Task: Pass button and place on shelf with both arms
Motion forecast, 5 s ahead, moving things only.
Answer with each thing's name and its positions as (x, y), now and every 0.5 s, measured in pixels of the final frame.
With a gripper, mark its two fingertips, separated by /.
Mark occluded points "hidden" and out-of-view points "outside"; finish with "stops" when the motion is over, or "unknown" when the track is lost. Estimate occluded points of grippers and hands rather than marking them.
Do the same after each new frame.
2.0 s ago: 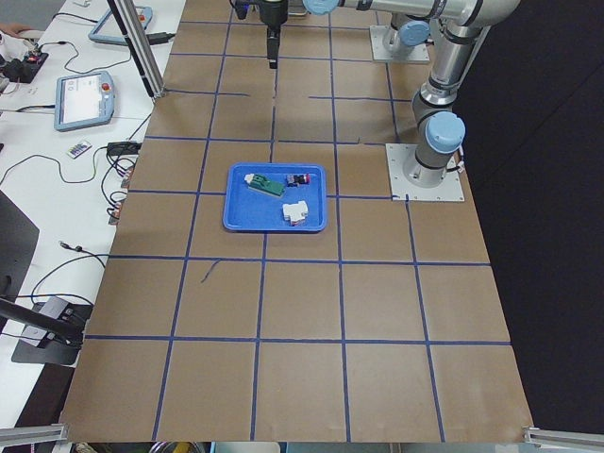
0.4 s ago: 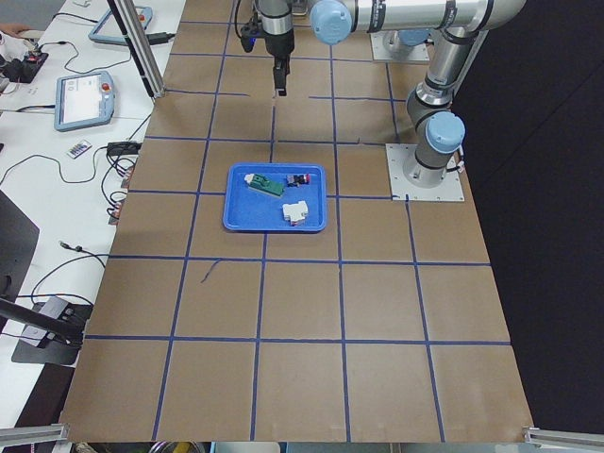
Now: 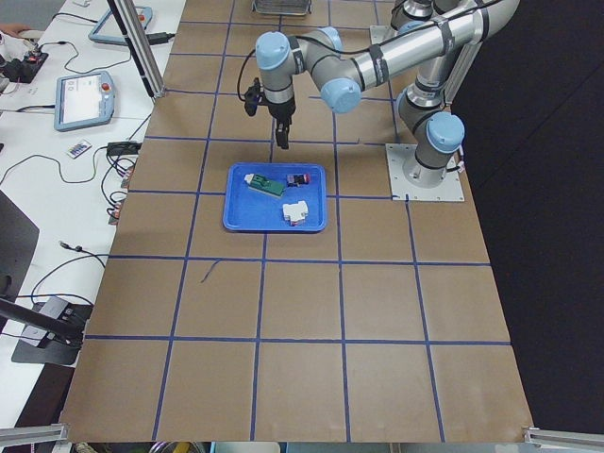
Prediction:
red and black push button: (298, 179) (298, 179) (298, 179) (298, 179) (298, 179) (296, 175) (291, 164) (305, 115) (319, 66) (326, 38) (324, 31)
robot's left gripper: (287, 148)/(289, 127) (292, 178)/(294, 157) (300, 188)/(300, 168) (302, 190)/(302, 170) (303, 191)/(303, 172) (302, 186)/(303, 179) (296, 171)/(296, 164) (295, 110)/(298, 104) (317, 64)/(323, 59) (319, 38)/(327, 36) (314, 30)/(322, 29)

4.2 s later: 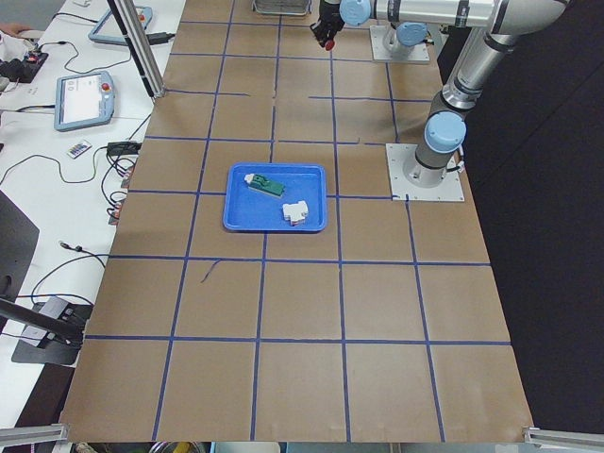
red and black push button: (327, 42) (325, 35) (323, 28) (321, 21) stops
robot's left gripper: (321, 49)/(328, 46) (317, 32)/(325, 30) stops
robot's right gripper: outside outside outside outside/(301, 5) outside/(311, 14) outside/(323, 13) (323, 2)/(324, 19) (321, 3)/(322, 21) (319, 3)/(319, 21) stops

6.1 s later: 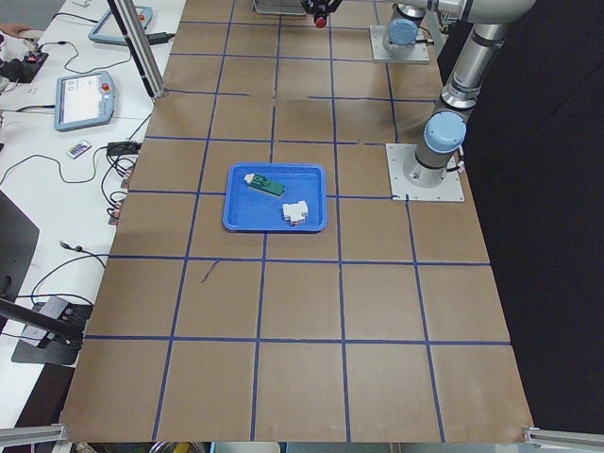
robot's left gripper: (315, 27)/(323, 26) (314, 28)/(324, 27) (307, 23)/(331, 21) (308, 26)/(332, 22) (302, 42)/(324, 31) (306, 55)/(322, 41) (296, 66)/(304, 49) (298, 68)/(302, 50) (298, 66)/(301, 48) (296, 68)/(299, 49) (294, 69)/(297, 51)
robot's right gripper: (318, 12)/(317, 19) (318, 12)/(317, 18) (317, 11)/(316, 17) (308, 0)/(306, 5) outside outside outside outside outside outside outside

